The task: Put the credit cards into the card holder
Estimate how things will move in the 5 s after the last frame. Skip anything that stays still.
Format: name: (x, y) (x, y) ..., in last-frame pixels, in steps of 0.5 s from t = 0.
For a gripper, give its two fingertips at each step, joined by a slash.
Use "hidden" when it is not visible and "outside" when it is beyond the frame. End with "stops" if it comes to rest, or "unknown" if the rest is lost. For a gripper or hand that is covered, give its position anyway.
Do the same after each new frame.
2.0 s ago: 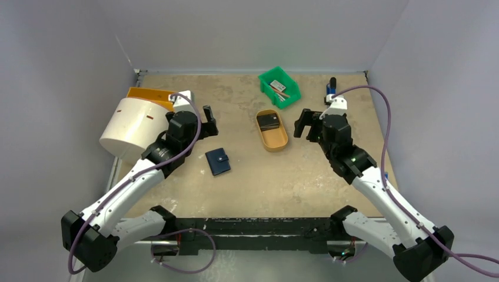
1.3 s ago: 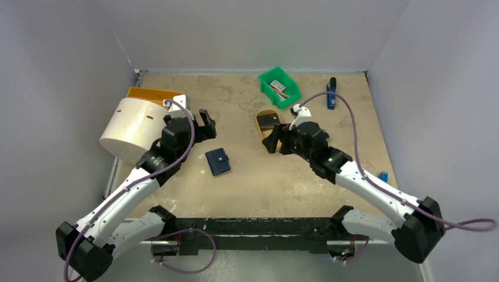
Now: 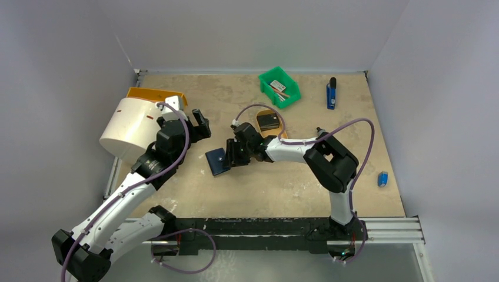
dark blue card holder: (218, 161) (218, 161) (243, 172) (248, 175) (251, 177) stops
robot's left gripper: (185, 124)/(207, 120) (186, 124)/(208, 120) (210, 145)/(228, 143) (233, 163)/(247, 161) (239, 165)/(245, 164) (243, 167)/(245, 167) (248, 169)/(249, 169) (250, 171)/(250, 170) (245, 170)/(245, 170) stops
robot's right gripper: (224, 165)/(230, 165) (229, 167)/(229, 167) (254, 177)/(254, 177) (262, 182)/(263, 182) (259, 176)/(265, 175) (251, 169)/(265, 166) (255, 173)/(263, 170) (251, 175)/(258, 172) stops

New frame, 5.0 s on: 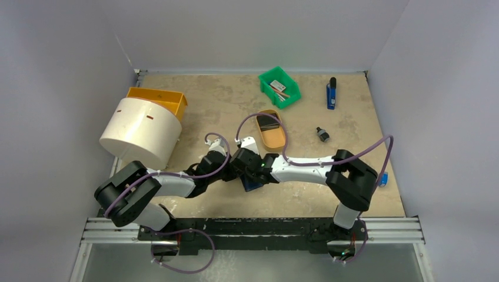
robot's right gripper: (251, 174)/(256, 172) (254, 172)/(254, 172) (261, 175)/(261, 175) (252, 172)/(260, 169) (251, 174)/(260, 171) (254, 173)/(258, 171) (256, 172)/(256, 172) (258, 171)/(258, 171) (262, 170)/(262, 170) (269, 166)/(270, 166) (253, 171)/(264, 165)

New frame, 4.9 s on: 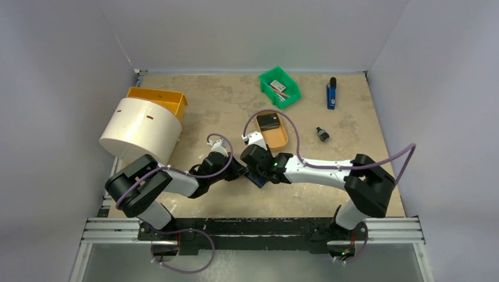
dark blue card holder: (257, 174) (257, 174) (258, 174) (258, 174) (258, 174) (259, 173) (255, 172) (248, 173) stops
robot's left gripper: (247, 170)/(247, 169) (247, 170)/(247, 170) (247, 170)/(247, 170) (247, 169)/(248, 169) (248, 170)/(248, 170) (248, 170)/(249, 169) (245, 169)/(246, 169) (232, 170)/(242, 167) (223, 171)/(233, 168) (227, 171)/(235, 169) (238, 164)/(245, 163)
robot's right gripper: (255, 169)/(265, 164) (255, 170)/(263, 166) (259, 169)/(260, 168) (261, 168)/(261, 168) (263, 167)/(263, 167) (276, 168)/(276, 168) (276, 165)/(282, 164) (256, 169)/(267, 167) (251, 174)/(261, 172) (253, 175)/(257, 174) (257, 178)/(266, 175)

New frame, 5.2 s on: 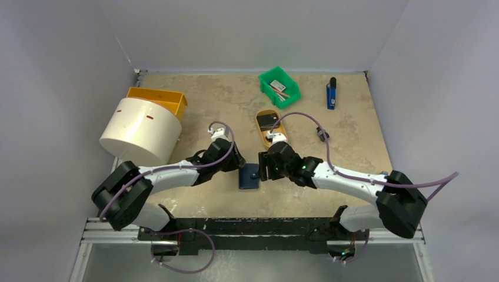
robot's left gripper: (238, 163)/(245, 161) (244, 166)/(247, 165) (246, 169)/(247, 168) (246, 169)/(247, 169) (246, 169)/(246, 169) (246, 169)/(246, 169) (241, 169)/(247, 167) (239, 171)/(251, 168) stops
robot's right gripper: (258, 174)/(271, 170) (251, 174)/(267, 169) (249, 174)/(266, 170) (258, 173)/(268, 171) (262, 171)/(269, 170) (262, 168)/(265, 168) (264, 168)/(264, 168) (262, 172)/(262, 172) (261, 169)/(261, 169) stops

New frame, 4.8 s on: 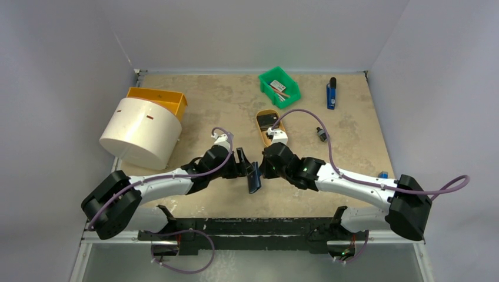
dark blue card holder: (254, 178) (253, 178) (251, 179) (251, 179) (247, 179) (253, 181) (259, 183) (261, 183) stops
robot's left gripper: (240, 170)/(254, 169) (242, 168)/(254, 167) (243, 167)/(248, 167) (243, 167)/(244, 167) (232, 172)/(233, 172) (235, 173)/(236, 172) (238, 171)/(242, 171) (237, 169)/(248, 169) (238, 168)/(249, 167) (244, 172)/(255, 172) (253, 169)/(264, 170)
robot's right gripper: (261, 168)/(261, 168) (260, 167)/(260, 167) (262, 169)/(262, 169) (263, 168)/(263, 168) (264, 167)/(264, 167) (272, 175)/(272, 175) (281, 185)/(281, 185) (281, 185)/(281, 185) (281, 185)/(281, 185) (281, 184)/(281, 184) (277, 178)/(277, 178)

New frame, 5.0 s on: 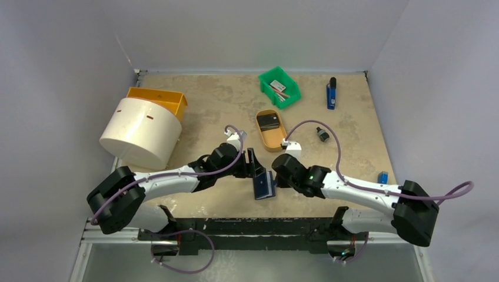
robot's left gripper: (253, 169)/(264, 170) (252, 171)/(264, 172) (252, 170)/(264, 171) (254, 170)/(257, 170) (249, 171)/(249, 171) (246, 172)/(247, 172) stops
robot's right gripper: (277, 178)/(277, 178) (276, 175)/(276, 175) (272, 173)/(272, 173) (272, 172)/(272, 172) (280, 182)/(280, 182) (271, 175)/(280, 175) (252, 174)/(255, 173) (253, 178)/(257, 177) (258, 181)/(266, 180) (254, 183)/(262, 182) (245, 181)/(252, 179)

